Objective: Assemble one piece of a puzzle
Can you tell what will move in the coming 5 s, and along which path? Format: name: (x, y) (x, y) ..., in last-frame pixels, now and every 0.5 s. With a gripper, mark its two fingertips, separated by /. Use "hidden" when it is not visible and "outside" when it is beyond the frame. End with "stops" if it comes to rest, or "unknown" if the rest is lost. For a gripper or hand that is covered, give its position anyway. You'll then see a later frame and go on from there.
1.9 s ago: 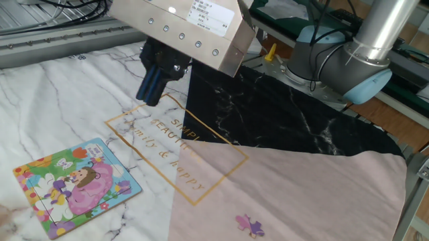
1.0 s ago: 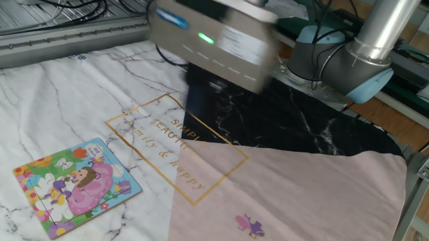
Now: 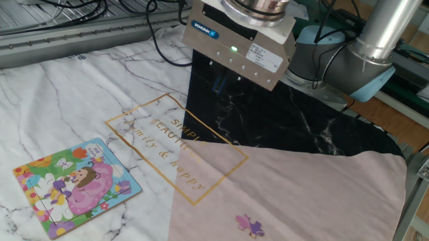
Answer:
robot gripper: (214, 90)/(221, 94) (227, 101)/(234, 104) (221, 125)/(247, 137) (227, 147)/(253, 164) (232, 170)/(259, 191) (235, 181)/(264, 205) (234, 187)/(270, 215) (234, 193)/(276, 224) (245, 207)/(278, 235) (243, 207)/(272, 233) (240, 204)/(267, 227)

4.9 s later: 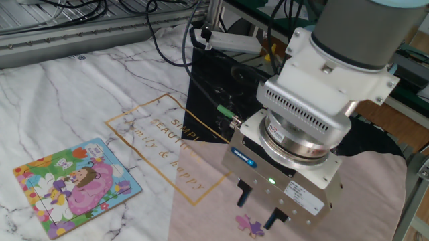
robot gripper: (240, 205)/(266, 228) (242, 203)/(268, 225) (243, 201)/(271, 222) (238, 205)/(270, 230) (237, 210)/(269, 237) (244, 218)/(269, 240) (239, 215)/(268, 240) (239, 216)/(265, 239) (236, 215)/(267, 240) stops

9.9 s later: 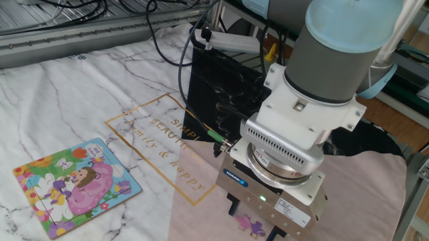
pink and purple puzzle piece: (249, 226) (249, 226) (249, 226) (249, 226) (249, 226) (249, 226) (250, 226) (250, 226) (248, 224) (238, 216) (215, 204)
robot gripper: (231, 214)/(267, 240) (232, 215)/(266, 240) (234, 217)/(264, 240) (234, 218)/(263, 239) (231, 215)/(269, 240) (232, 216)/(268, 240) (233, 217)/(266, 240) (234, 217)/(265, 240) (232, 216)/(262, 238) (223, 208)/(252, 230) (199, 197)/(228, 218)

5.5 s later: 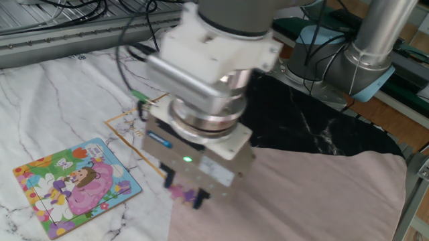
pink and purple puzzle piece: (182, 194) (165, 198) (145, 210) (132, 224) stops
robot gripper: (167, 187)/(196, 208) (149, 190)/(178, 213) (133, 193)/(162, 217) (126, 194)/(154, 218) (134, 198)/(161, 219) (153, 205)/(183, 224) (194, 209)/(225, 225) (219, 208)/(250, 224) (228, 208)/(259, 224) (240, 211)/(273, 227) (219, 214)/(253, 227)

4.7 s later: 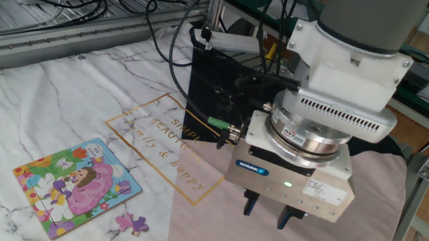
robot gripper: (246, 214)/(280, 228) (201, 214)/(235, 225) (173, 213)/(207, 224) (147, 212)/(180, 224) (121, 212)/(153, 224) (112, 213)/(152, 220) (102, 215)/(151, 216) (106, 222)/(147, 212) (115, 230)/(150, 206) (121, 226)/(152, 198) (124, 222)/(151, 195)

